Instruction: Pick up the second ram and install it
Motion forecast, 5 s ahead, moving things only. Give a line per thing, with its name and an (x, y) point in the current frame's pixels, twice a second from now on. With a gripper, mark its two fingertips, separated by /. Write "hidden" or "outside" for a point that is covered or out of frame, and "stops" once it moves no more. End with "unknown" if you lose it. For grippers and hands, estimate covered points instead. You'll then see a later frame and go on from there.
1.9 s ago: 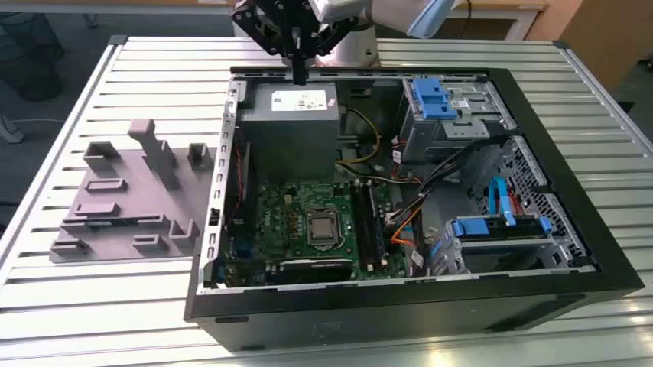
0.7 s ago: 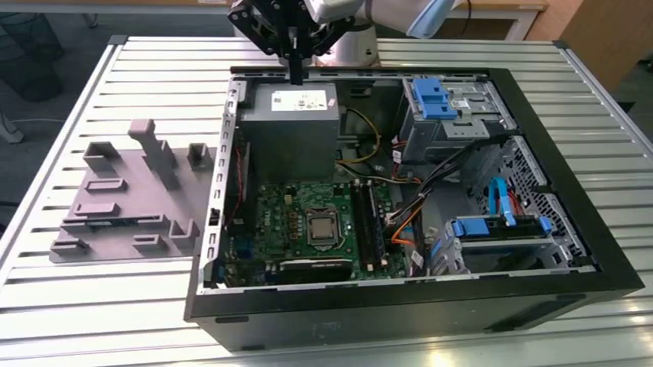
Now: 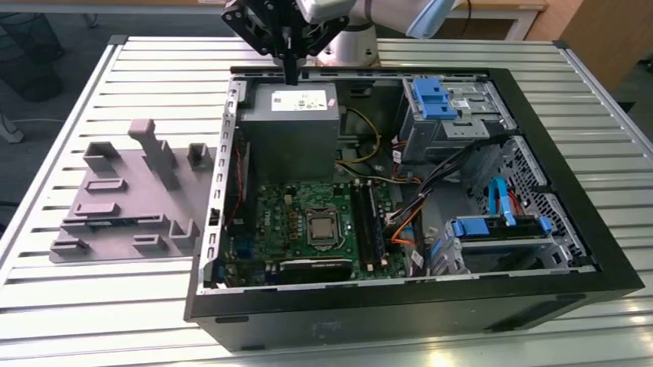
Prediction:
gripper: (293, 88)/(293, 88) (290, 88)/(290, 88) (288, 89)/(288, 89) (286, 89)/(286, 89) (284, 89)/(284, 89) (282, 89)/(281, 89) (278, 90)/(278, 90) (276, 90)/(276, 90) (276, 90)/(275, 90) (271, 90)/(271, 90) (268, 90)/(268, 90)

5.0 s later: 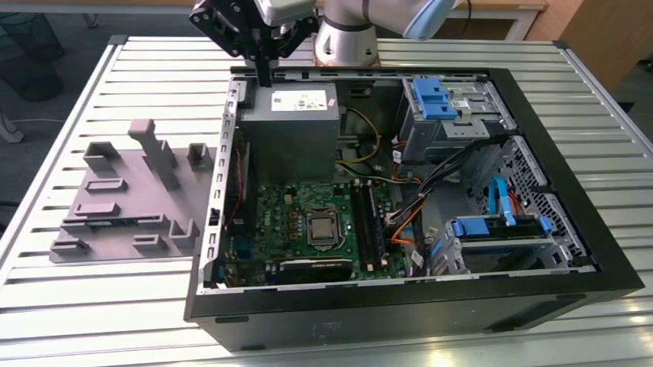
gripper: (268, 90)/(268, 90) (268, 90)/(267, 90) (267, 90)/(267, 90) (265, 90)/(265, 90) (263, 90)/(263, 90) (261, 90)/(261, 90) (260, 90)/(259, 90) (258, 90)/(258, 90) stops

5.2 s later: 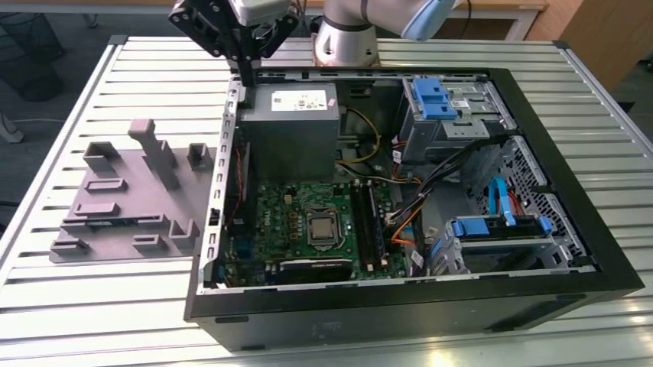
gripper: (252, 90)/(252, 90) (250, 90)/(250, 90) (249, 90)/(248, 90) (247, 91)/(246, 91) (245, 91)/(244, 91) (242, 91)/(242, 91) (240, 91)/(239, 91) (237, 91)/(237, 91) (235, 91)/(234, 91) (232, 91)/(232, 91) (229, 91)/(228, 91)

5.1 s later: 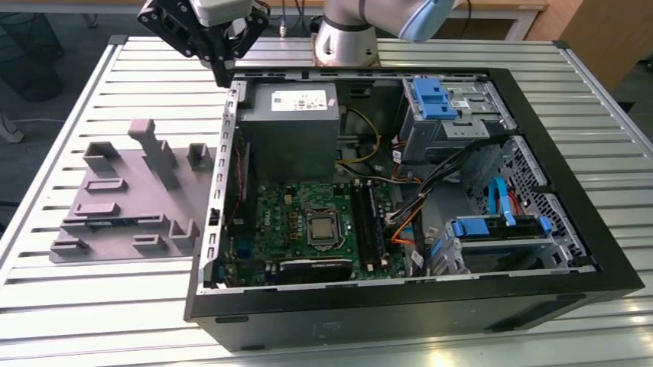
gripper: (228, 91)/(228, 91) (225, 91)/(224, 91) (222, 91)/(221, 91) (216, 91)/(215, 91) (210, 91)/(209, 91) (204, 91)/(204, 91) (198, 92)/(198, 92) (192, 92)/(191, 92) (186, 92)/(185, 92) (179, 92)/(179, 92) (173, 92)/(173, 92)

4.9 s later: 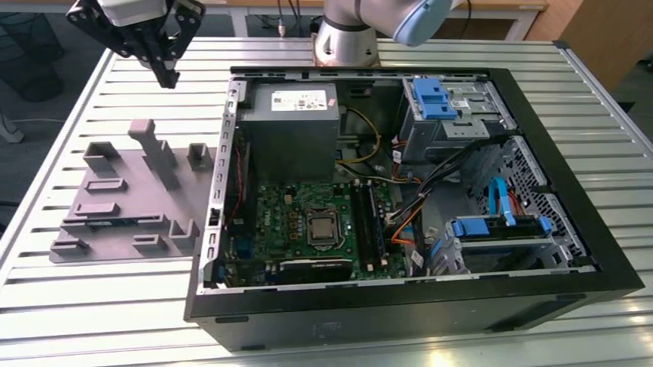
gripper: (174, 92)/(174, 92) (171, 92)/(170, 92) (170, 92)/(169, 92) (170, 92)/(169, 92) (169, 93)/(169, 93) (167, 93)/(166, 93) (158, 94)/(158, 94) (152, 95)/(151, 95) (146, 98)/(146, 98) (141, 102)/(141, 102) (135, 107)/(134, 107)

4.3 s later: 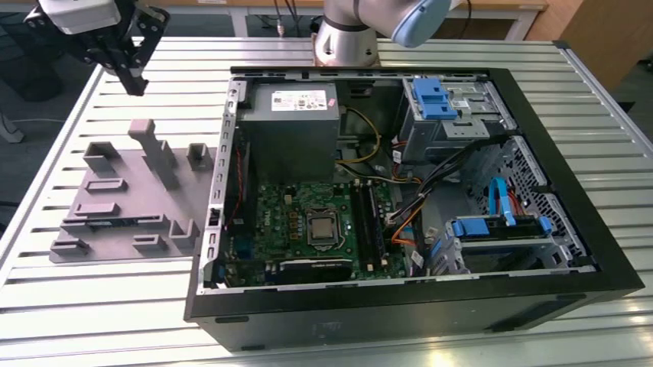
gripper: (143, 100)/(143, 100) (138, 105)/(138, 105) (126, 110)/(125, 110) (104, 113)/(103, 113) (74, 115)/(73, 115) (61, 115)/(61, 115) (53, 116)/(53, 116) stops

